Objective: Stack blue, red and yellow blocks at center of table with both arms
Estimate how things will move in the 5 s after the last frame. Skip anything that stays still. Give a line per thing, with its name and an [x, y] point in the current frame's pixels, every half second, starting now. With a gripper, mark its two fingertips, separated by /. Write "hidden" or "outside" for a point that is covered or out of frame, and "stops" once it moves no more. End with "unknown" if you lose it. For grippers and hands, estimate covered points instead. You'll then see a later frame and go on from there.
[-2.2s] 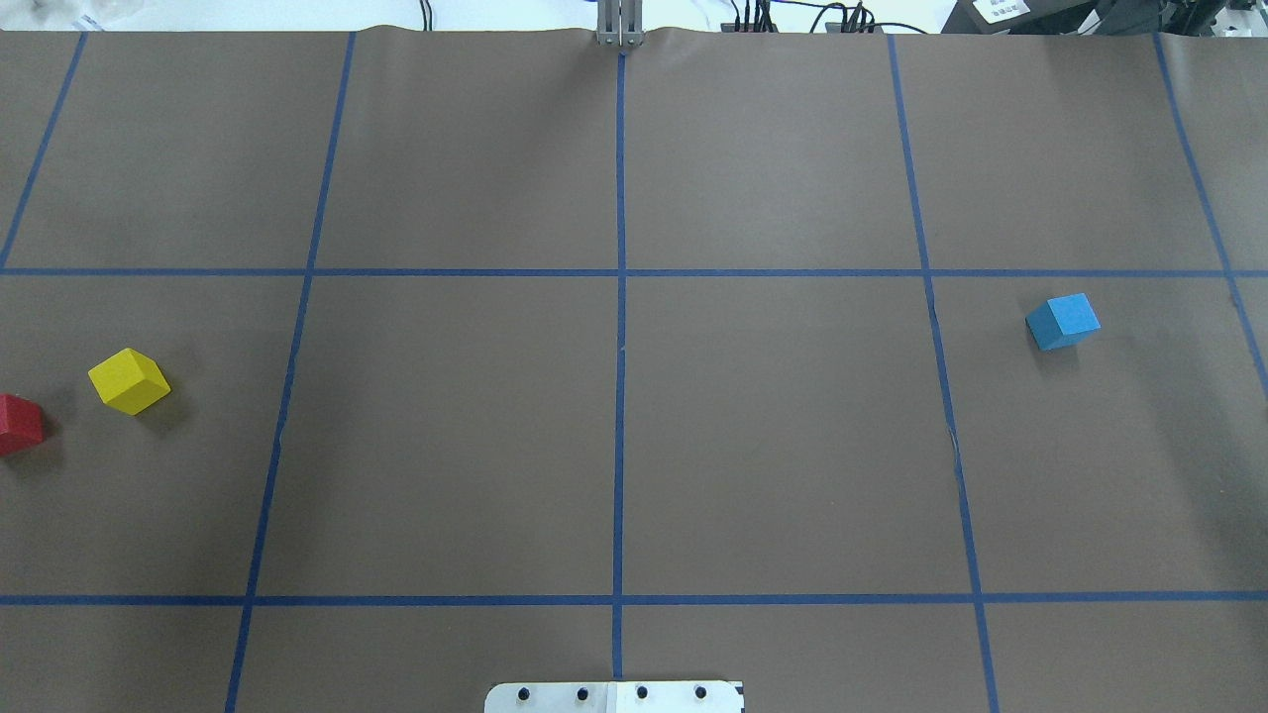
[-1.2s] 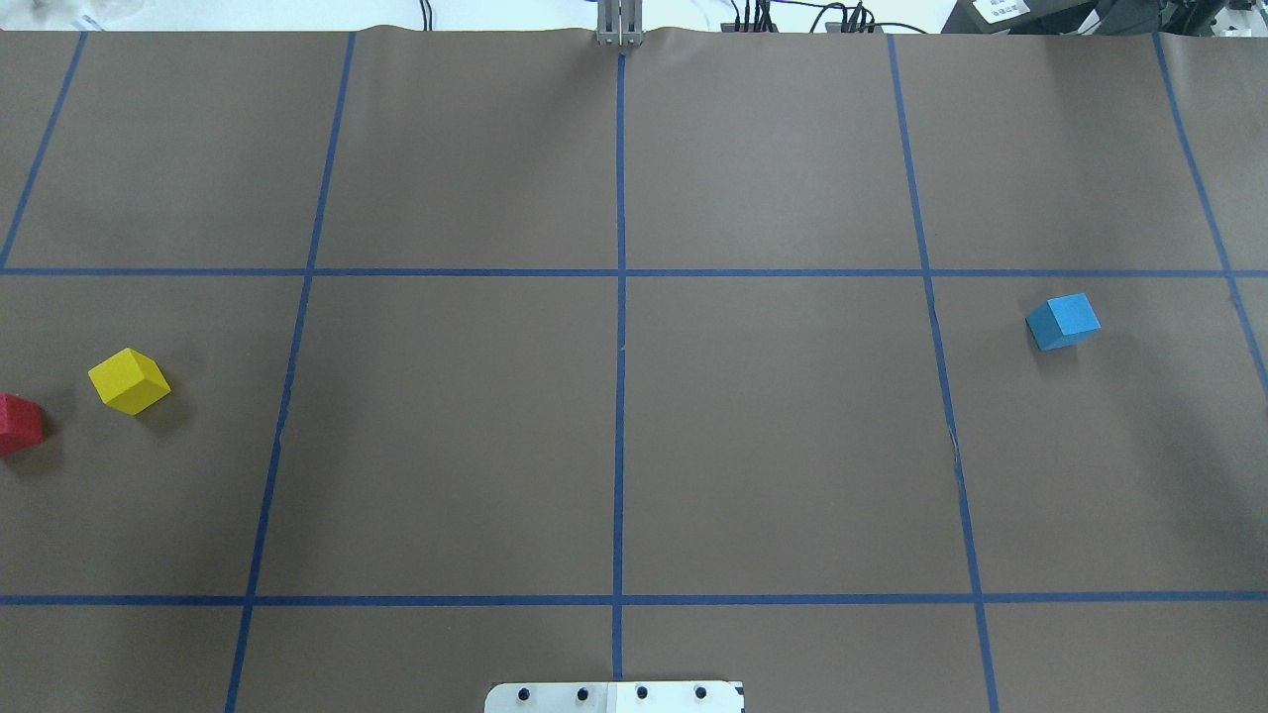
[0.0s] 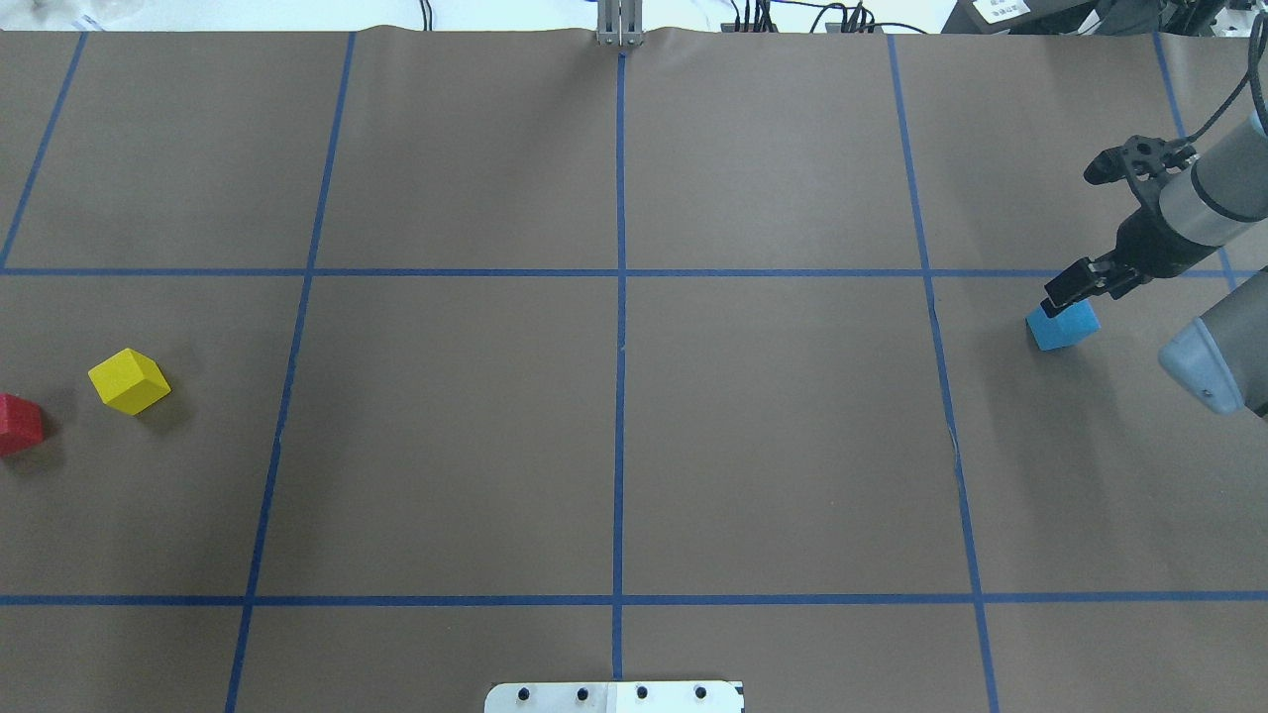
blue block: [1064, 321] [1064, 321] [1064, 320] [1057, 296] [944, 267] [764, 308] [688, 330] [651, 342] [622, 351] stops
robot's right gripper: [1048, 311]/[1109, 294] [1044, 316]/[1104, 299] [1033, 331]/[1092, 313] [1041, 302]/[1076, 292] [924, 265]/[965, 259] [726, 317]/[769, 315] [630, 330]/[672, 330] [607, 340]/[649, 340] [580, 328]/[650, 331] [615, 248]/[691, 258] [742, 215]/[820, 223]

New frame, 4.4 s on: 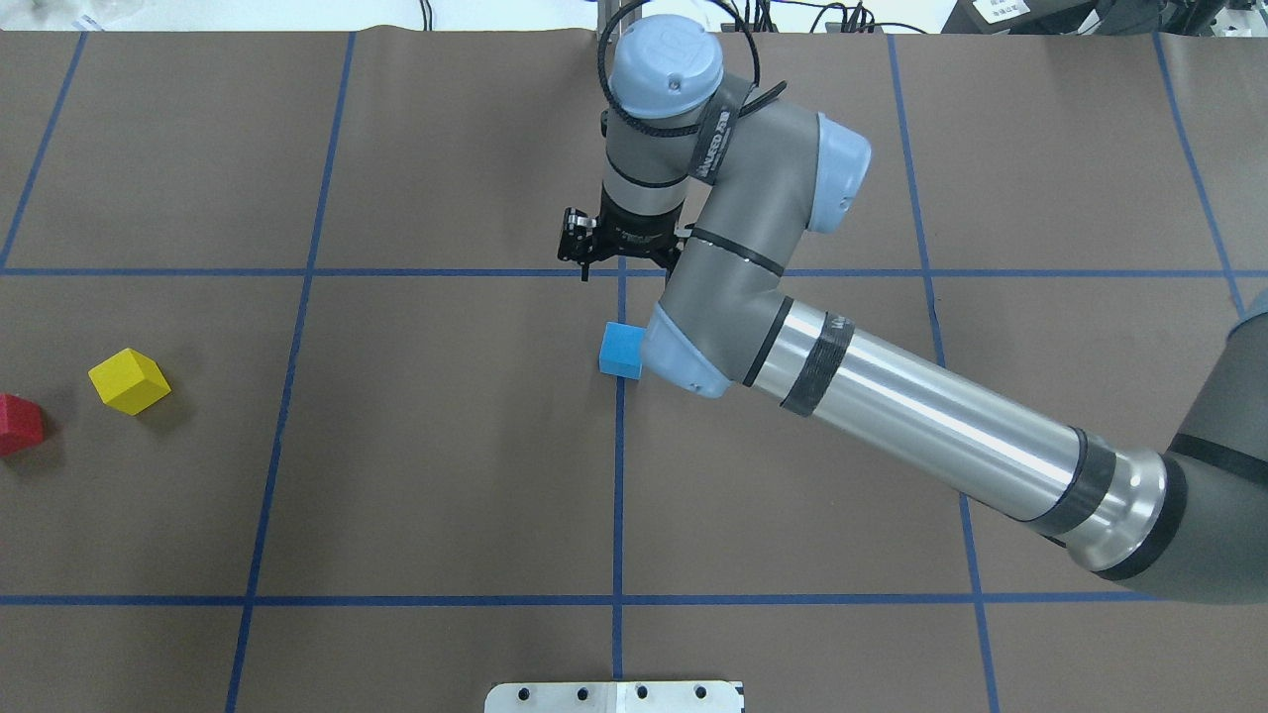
red block: [12, 424] [12, 424] [12, 424] [12, 424] [12, 428] [12, 433] [12, 437] hidden hidden [254, 240] [418, 278]
robot's left gripper: outside outside outside outside/[37, 392] outside/[42, 400] outside/[39, 410] outside/[27, 427] outside outside [177, 224]/[236, 231] [420, 269]/[472, 284]
robot's right gripper: [603, 259]/[679, 269] [732, 216]/[810, 225] [770, 208]/[848, 215] [776, 208]/[854, 215] [777, 210]/[855, 216] [781, 212]/[859, 219] [784, 215]/[862, 222] [788, 217]/[866, 223] [834, 203]/[911, 205] [1011, 196]/[1088, 185] [1213, 228]/outside

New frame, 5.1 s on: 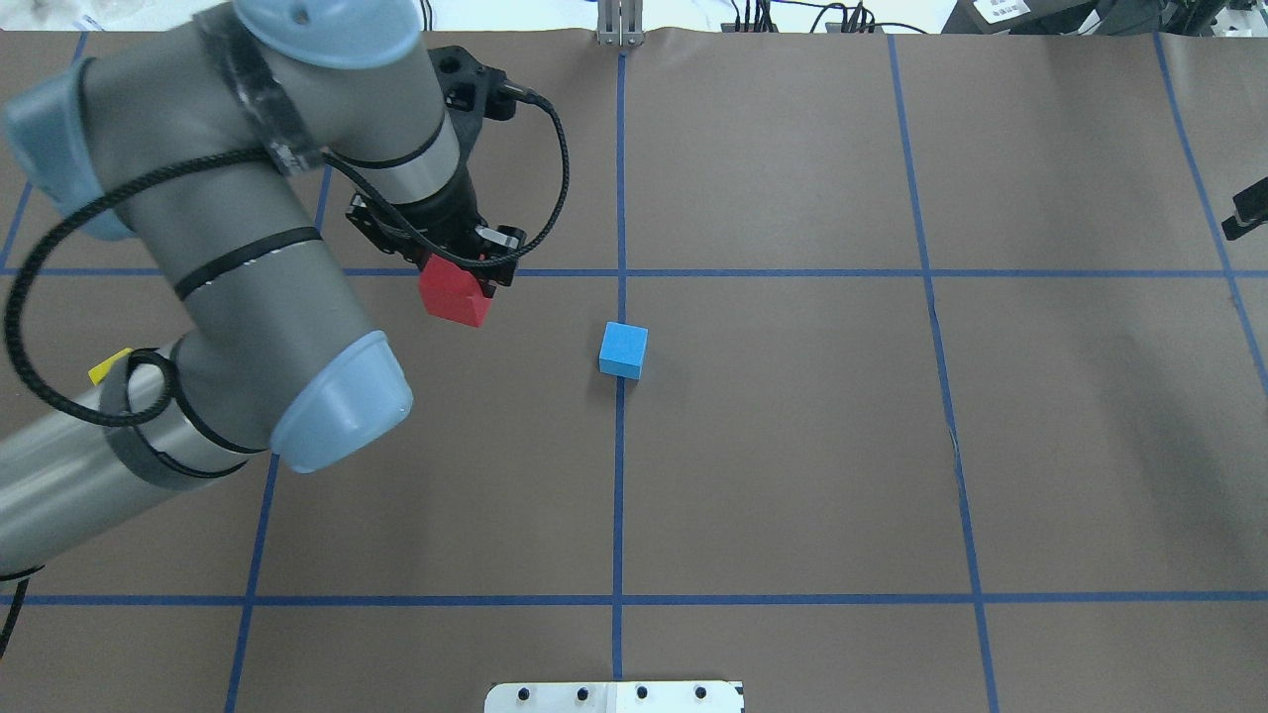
red block: [456, 289] [568, 305] [603, 316] [615, 322] stops
robot's left gripper: [460, 279]/[510, 294] [575, 296]/[623, 307] [598, 310]/[643, 318] [597, 312]/[642, 321] [597, 313]/[641, 322] [600, 320]/[643, 329] [602, 321]/[645, 329] [593, 313]/[650, 324] [583, 290]/[659, 303] [435, 227]/[518, 253] [173, 258]/[245, 305]
robot's right gripper: [1247, 236]/outside outside outside outside outside outside outside outside outside stops

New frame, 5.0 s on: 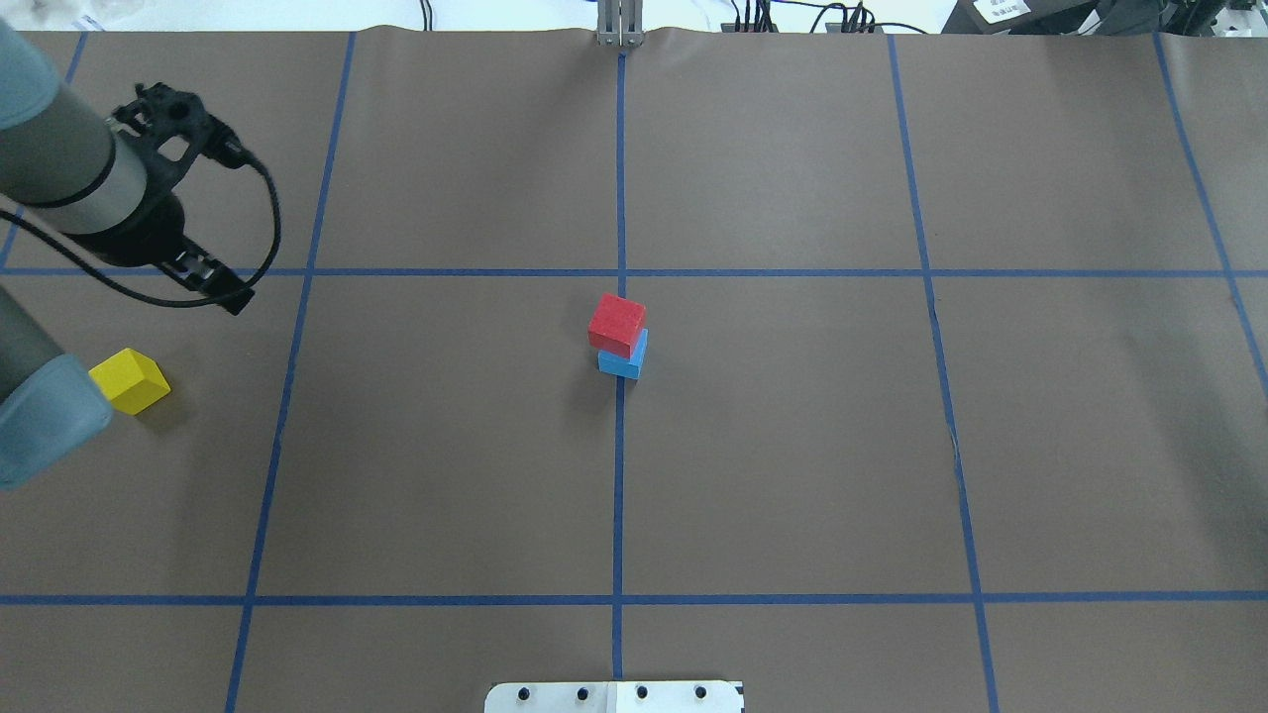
yellow block: [129, 380] [129, 380] [129, 380] [129, 380] [129, 380] [129, 380] [126, 380] [150, 374] [229, 354] [307, 335] [404, 322]
robot's left gripper: [176, 257]/[248, 303] [92, 321]/[148, 372] [82, 340]/[136, 388] [79, 347]/[133, 393] [86, 345]/[140, 390] [93, 346]/[147, 389] [102, 358]/[151, 398] [120, 369]/[150, 394] [141, 367]/[175, 392] [247, 317]/[292, 340] [469, 322]/[519, 337]

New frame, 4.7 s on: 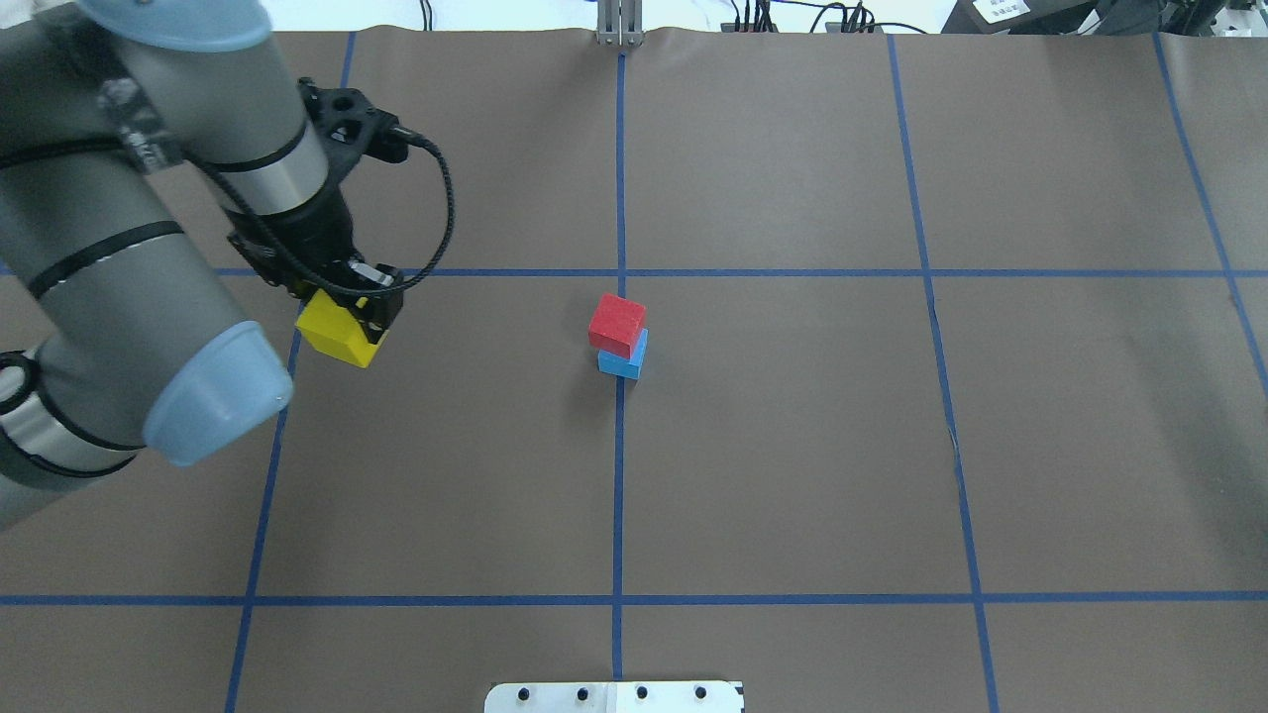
yellow block: [341, 327] [450, 318] [560, 309] [614, 303] [614, 301] [616, 303] stops
robot's left gripper: [343, 317]/[391, 337] [529, 316]/[578, 329] [589, 310]/[636, 322] [598, 299]/[643, 311] [598, 297]/[642, 310] [599, 299]/[642, 312] [600, 301]/[643, 313] [597, 302]/[655, 320] [589, 291]/[664, 314] [501, 238]/[589, 260] [167, 243]/[254, 268]

